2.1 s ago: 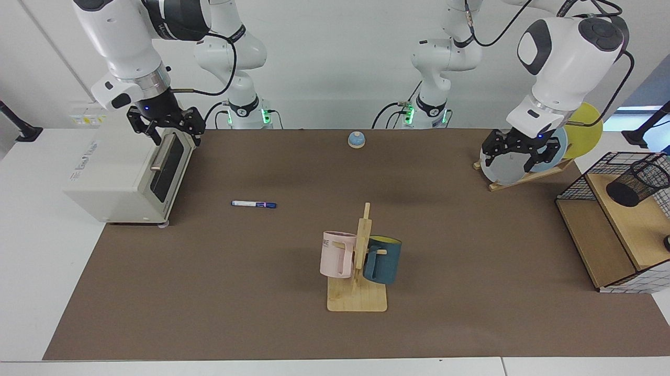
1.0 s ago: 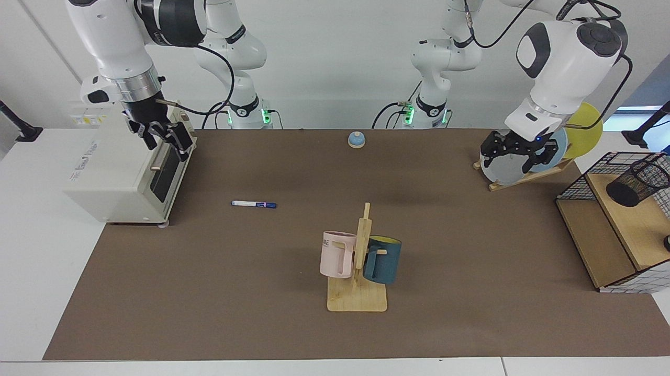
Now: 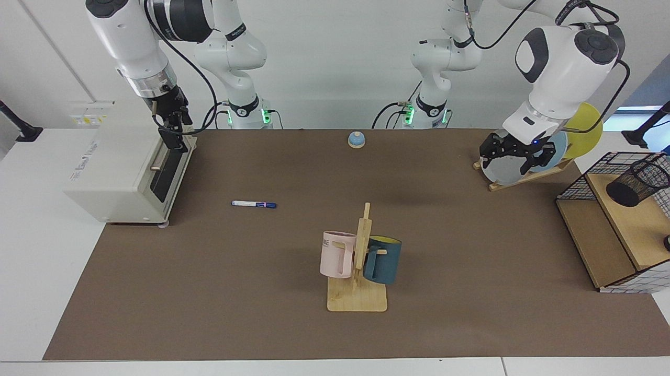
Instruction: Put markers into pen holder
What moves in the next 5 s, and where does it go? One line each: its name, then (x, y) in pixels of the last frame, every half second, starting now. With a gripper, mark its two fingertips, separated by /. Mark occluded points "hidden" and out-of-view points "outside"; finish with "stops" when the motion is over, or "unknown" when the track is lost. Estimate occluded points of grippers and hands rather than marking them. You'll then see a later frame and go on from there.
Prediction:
white marker with blue cap: (253, 205) (253, 205) (253, 205) (253, 205) (253, 205) (253, 205) (254, 206) (255, 207) (262, 202) (275, 181) (285, 143)
robot's left gripper: (485, 167)/(521, 173) (486, 168)/(521, 173) (486, 168)/(521, 174) (489, 168)/(524, 174) (489, 166)/(523, 177) (490, 164)/(521, 182) (488, 169)/(517, 190) (488, 169)/(514, 193) (477, 166)/(500, 191) (462, 163)/(474, 190) (445, 150)/(454, 176)
robot's right gripper: (189, 126)/(185, 152) (209, 152)/(203, 178) (226, 177)/(221, 203) (232, 184)/(227, 209) (238, 192)/(233, 217) (242, 194)/(238, 215) (242, 197)/(239, 215) (242, 206)/(241, 210) (250, 205)/(250, 210) (258, 179)/(258, 183) (266, 143)/(267, 147)

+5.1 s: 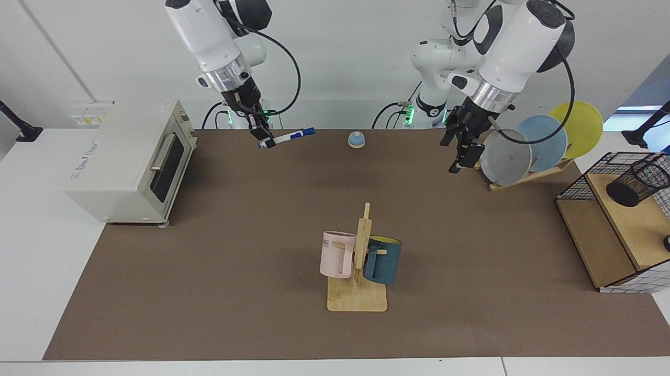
white marker with blue cap: (287, 138) (346, 149) (362, 152) (362, 151) (363, 151) (375, 152) (444, 166) (512, 167) (587, 158) (653, 152) (657, 164)
robot's left gripper: (442, 146)/(451, 171) (404, 133)/(410, 159) (380, 133)/(386, 158) (375, 145)/(377, 154) (375, 147)/(376, 152) (384, 146)/(386, 151) (460, 158)/(463, 163) (526, 157)/(530, 161) (613, 135)/(619, 139) outside outside
robot's right gripper: (274, 143)/(274, 146) (332, 153)/(332, 157) (346, 155)/(346, 159) (346, 154)/(346, 158) (345, 155)/(345, 159) (320, 149)/(325, 168) (269, 146)/(283, 165) (201, 157)/(224, 169) (154, 172)/(190, 174) (163, 163)/(199, 163) (165, 144)/(199, 145)

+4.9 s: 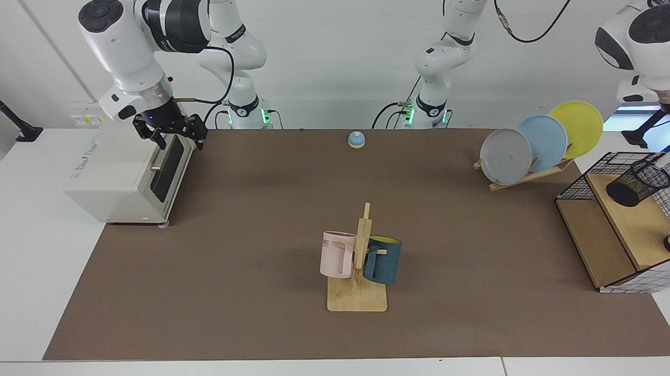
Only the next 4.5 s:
white marker with blue cap: (657, 163) (656, 167) (651, 173) (645, 184) (645, 186) (644, 185) stops
robot's left gripper: outside outside outside (617, 148)/(645, 173) (538, 169)/(572, 189) (474, 176)/(510, 188) (468, 163)/(503, 171) (492, 157)/(528, 162) (493, 146)/(529, 149) (485, 144)/(521, 147)
robot's right gripper: (166, 148)/(201, 148) (162, 140)/(197, 141) stops

